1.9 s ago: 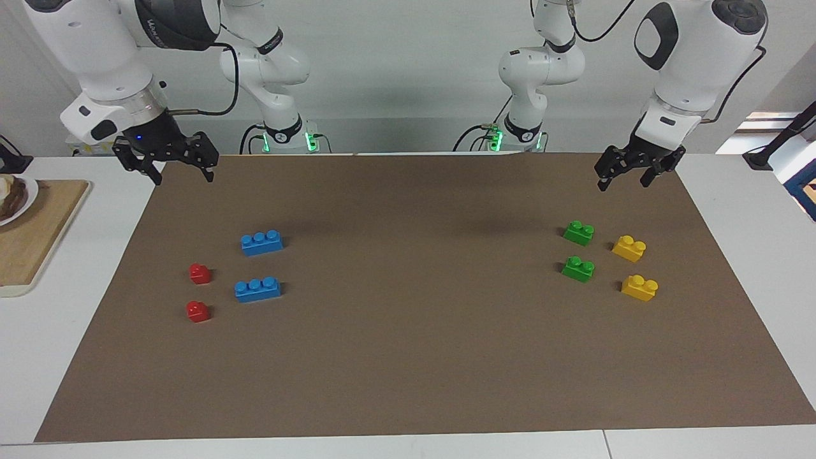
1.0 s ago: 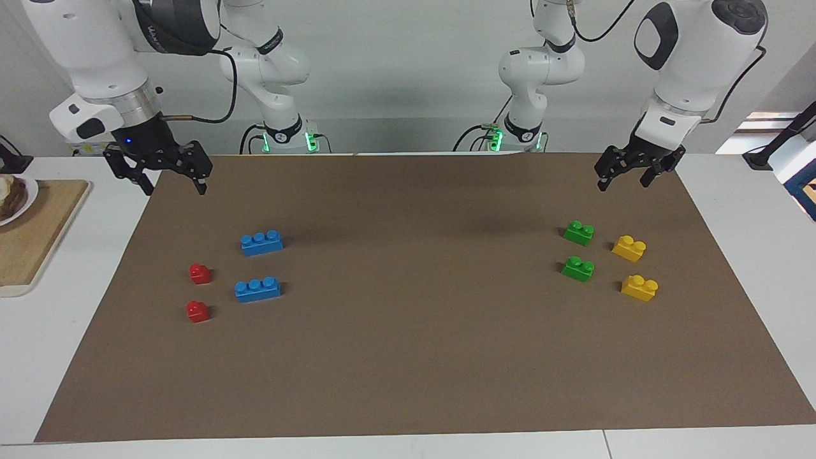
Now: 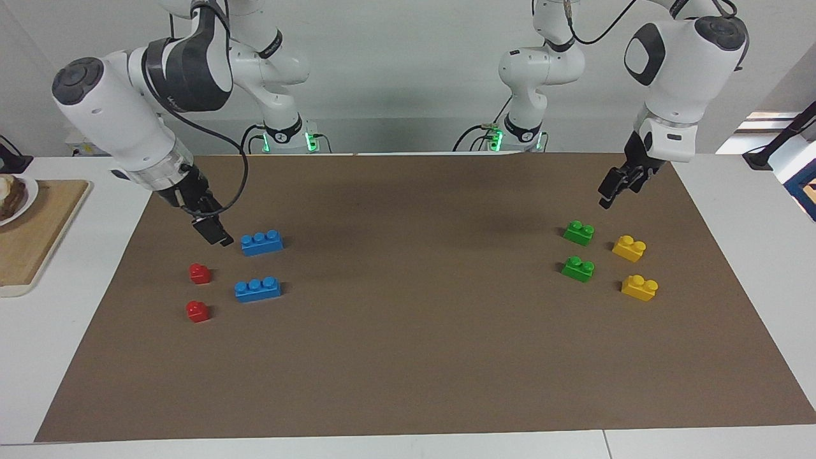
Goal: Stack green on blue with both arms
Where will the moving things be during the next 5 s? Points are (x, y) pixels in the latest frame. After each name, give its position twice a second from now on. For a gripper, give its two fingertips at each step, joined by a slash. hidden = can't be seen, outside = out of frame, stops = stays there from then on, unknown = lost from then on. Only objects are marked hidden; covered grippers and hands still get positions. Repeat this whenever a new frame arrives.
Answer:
long blue brick: (258, 289) (258, 289) (258, 289) (258, 289) (258, 289) (258, 289) (258, 289) (258, 289) (260, 289) (293, 289) (371, 280)
green brick: (578, 269) (578, 269) (578, 269) (578, 269) (578, 269) (578, 269) (578, 270) (582, 270) (593, 261) (592, 246) (587, 239)
robot's left gripper: (607, 205)/(634, 190) (601, 230)/(611, 205) (598, 266)/(603, 239) (601, 282)/(601, 254) (592, 292)/(591, 264) (589, 292)/(587, 264) (588, 286)/(587, 276) (593, 287)/(592, 277) (608, 277)/(607, 265) (607, 261)/(606, 249) (601, 255)/(598, 242)
robot's right gripper: (218, 212)/(228, 242) (227, 229)/(229, 263) (233, 247)/(235, 281) (237, 264)/(240, 297) (242, 274)/(245, 305) (245, 281)/(248, 312) (244, 283)/(248, 314) (246, 285)/(249, 314) (246, 293)/(247, 304) (266, 293)/(267, 305) (360, 275)/(360, 288)

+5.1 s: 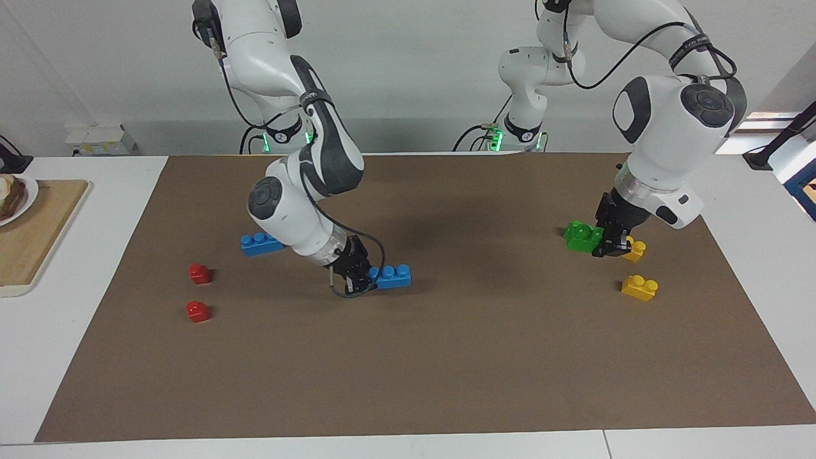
long blue brick: (390, 277) (418, 274) (413, 275) stops
green brick: (585, 238) (565, 237) (503, 238) (450, 236) (426, 249) (419, 259) (417, 262) (414, 264) stops
robot's left gripper: (599, 255)/(597, 242) (580, 254)/(578, 241) (517, 255)/(516, 243) (464, 253)/(463, 241) (436, 267)/(436, 256) (434, 275)/(434, 265) (428, 276)/(429, 266) (429, 279)/(429, 268) stops
robot's right gripper: (373, 275)/(374, 288) (403, 272)/(403, 284) (400, 273)/(400, 285) stops

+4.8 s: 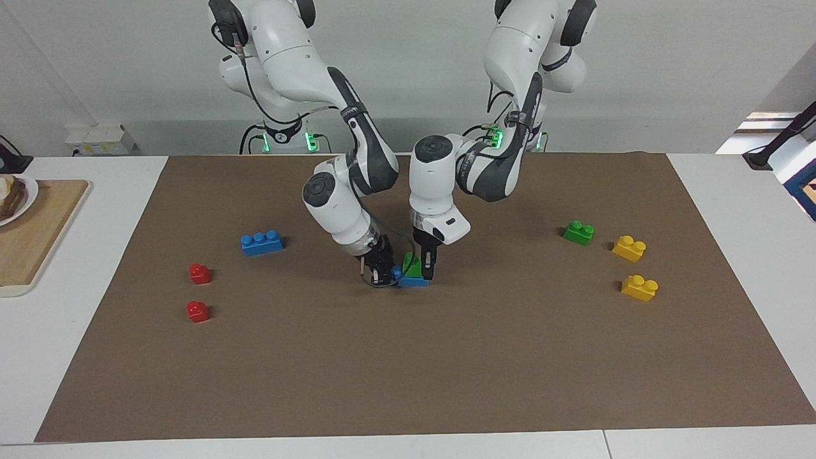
robot's left gripper: (428, 280)/(429, 270) (442, 289)/(442, 261) (489, 274)/(486, 245) (548, 282)/(547, 251) (594, 282)/(612, 256) (614, 257)/(650, 242) (612, 214)/(651, 204) (607, 194)/(648, 189) (599, 183)/(639, 180) stops
robot's right gripper: (396, 273)/(395, 285) (396, 273)/(395, 285) (390, 268)/(387, 293) (379, 270)/(374, 299) (345, 270)/(342, 300) (315, 272)/(314, 301) (293, 271)/(294, 301) (250, 254)/(259, 281) (201, 224)/(231, 238) (189, 198)/(228, 203) (186, 198)/(228, 201)

